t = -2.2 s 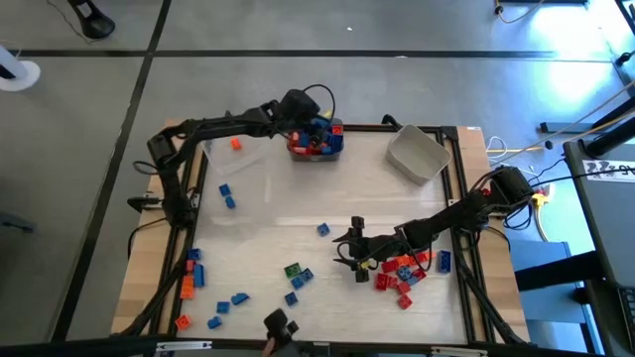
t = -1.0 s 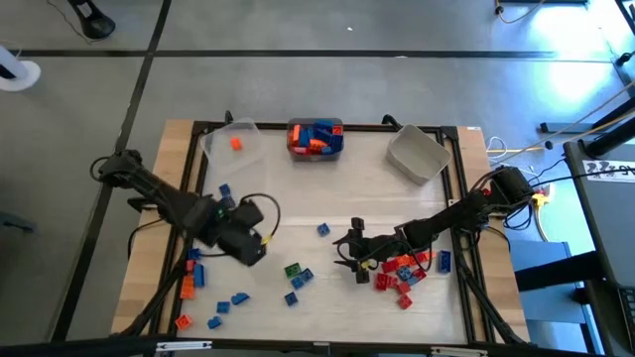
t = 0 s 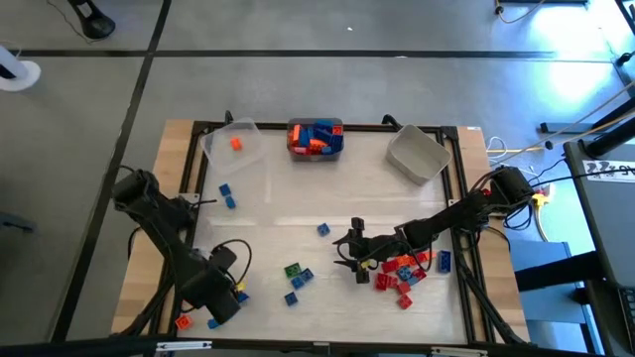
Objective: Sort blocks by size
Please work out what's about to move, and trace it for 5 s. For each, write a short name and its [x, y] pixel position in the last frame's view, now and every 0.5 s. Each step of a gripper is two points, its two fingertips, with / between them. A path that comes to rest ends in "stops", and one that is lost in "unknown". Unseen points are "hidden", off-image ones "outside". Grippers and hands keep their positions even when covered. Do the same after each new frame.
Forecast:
robot's left gripper: [207, 270]/[218, 280] [194, 272]/[207, 279] [193, 274]/[205, 281] [194, 274]/[206, 281] [202, 273]/[207, 278] [224, 260]/[226, 265] [276, 211]/[278, 217] [293, 158]/[295, 163] [303, 134]/[306, 138] [307, 127]/[310, 131] [305, 128]/[311, 133]
robot's right gripper: [334, 262]/[333, 245] [333, 262]/[333, 245] [333, 262]/[333, 245] [333, 262]/[333, 245] [333, 262]/[333, 245] [334, 262]/[333, 245] [342, 249]/[341, 231] [343, 219]/[345, 201] stops

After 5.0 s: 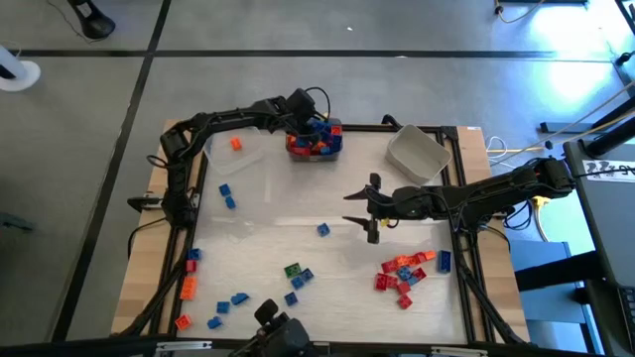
long orange block: [188, 287] [188, 287] [188, 287] [188, 287] [188, 287] [188, 287] [188, 287] [190, 283] [195, 278] stops
robot's left gripper: [305, 128]/[311, 133] [305, 119]/[311, 126] [314, 129]/[319, 136] [308, 123]/[315, 130] [316, 138]/[320, 146] [291, 199]/[294, 210] [255, 242]/[259, 254] [224, 273]/[231, 283] [205, 289]/[211, 300] [188, 290]/[191, 301] [183, 280]/[184, 292]

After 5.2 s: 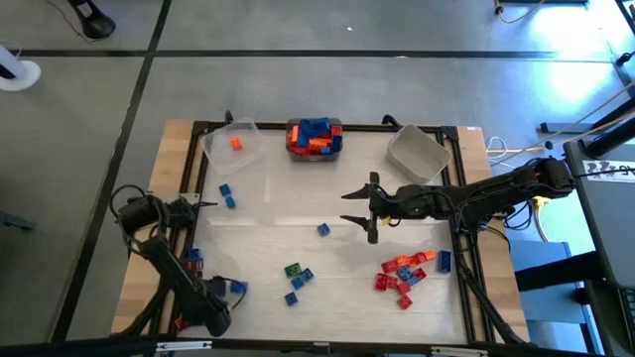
long orange block: [197, 278] hidden hidden [209, 283] hidden hidden hidden [240, 248] [272, 221] [300, 170] [318, 143]
robot's left gripper: [187, 281]/[187, 292] [201, 281]/[202, 293] [223, 272]/[229, 282] [198, 280]/[209, 289] [199, 280]/[213, 287] [202, 277]/[215, 284] [205, 277]/[211, 281] [224, 258]/[231, 264] [271, 219]/[276, 227] [301, 166]/[305, 174] [314, 140]/[318, 147]
robot's right gripper: [340, 216]/[342, 198] [340, 216]/[342, 198] [340, 216]/[342, 198] [341, 216]/[342, 198] [341, 216]/[342, 198] [341, 215]/[342, 197] [341, 215]/[342, 197] [341, 215]/[342, 197] [341, 215]/[342, 197] [349, 206]/[352, 188] [360, 199]/[363, 181]

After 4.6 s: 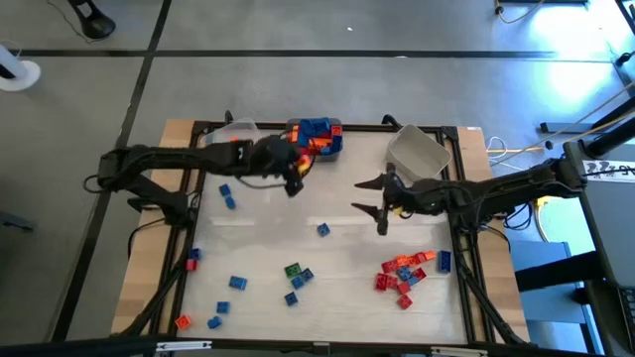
long orange block: [304, 164] [320, 140] [324, 137] [328, 134] stops
robot's left gripper: [302, 160]/[306, 168] [316, 138]/[320, 145] [323, 128]/[327, 135] [325, 130]/[328, 137] [324, 126]/[329, 137] [315, 157]/[318, 170] [309, 192]/[308, 206] [308, 205]/[307, 219] stops
robot's right gripper: [352, 203]/[355, 186] [359, 199]/[363, 181] [360, 200]/[364, 182] [361, 200]/[364, 182] [361, 200]/[364, 183] [379, 206]/[383, 189] [410, 246]/[419, 234] [425, 261]/[439, 254] [431, 264]/[447, 259] [430, 267]/[440, 264] [433, 268]/[442, 265]

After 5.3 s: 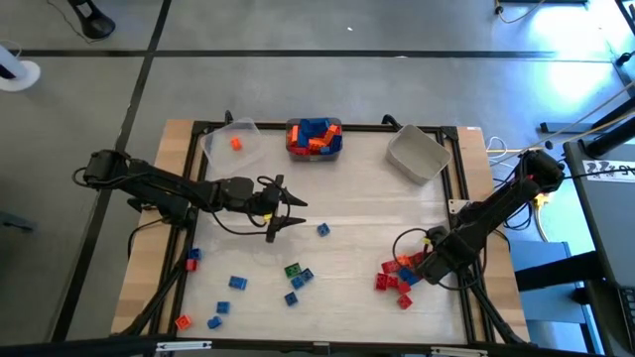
long blue block: hidden hidden hidden hidden [381, 236] [348, 197] [329, 160] [322, 136] [320, 131] stops
robot's right gripper: [436, 265]/[445, 263] [431, 266]/[440, 264] [436, 263]/[437, 263] [429, 274]/[429, 273] [382, 246]/[382, 246] [347, 202]/[347, 201] [325, 166]/[325, 165] [317, 142]/[317, 141] [315, 138]/[316, 137] [315, 140]/[319, 134] [315, 141]/[319, 133]

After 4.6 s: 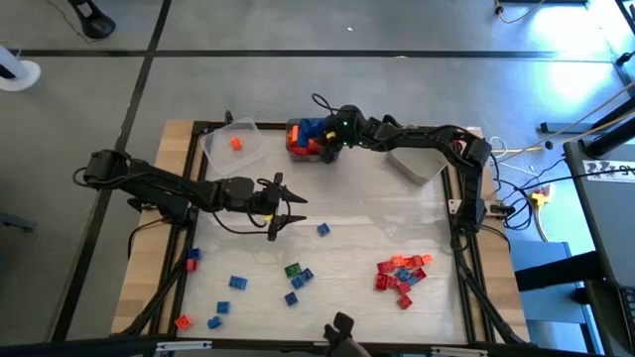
robot's left gripper: [307, 203]/[307, 218] [307, 202]/[307, 216] [299, 143]/[306, 154] [318, 129]/[319, 131] [314, 127]/[315, 128] [310, 134]/[310, 135] [308, 149]/[308, 149] [292, 210]/[293, 211] [287, 259]/[286, 260] [291, 255]/[290, 264] [262, 274]/[259, 293]
robot's right gripper: [314, 141]/[319, 134] [316, 143]/[320, 135] [314, 145]/[318, 136] [314, 144]/[317, 136] [315, 145]/[319, 137] [316, 143]/[319, 135] [322, 148]/[325, 138] [341, 214]/[340, 204] [335, 247]/[334, 236] [330, 259]/[328, 248] [330, 259]/[328, 247]

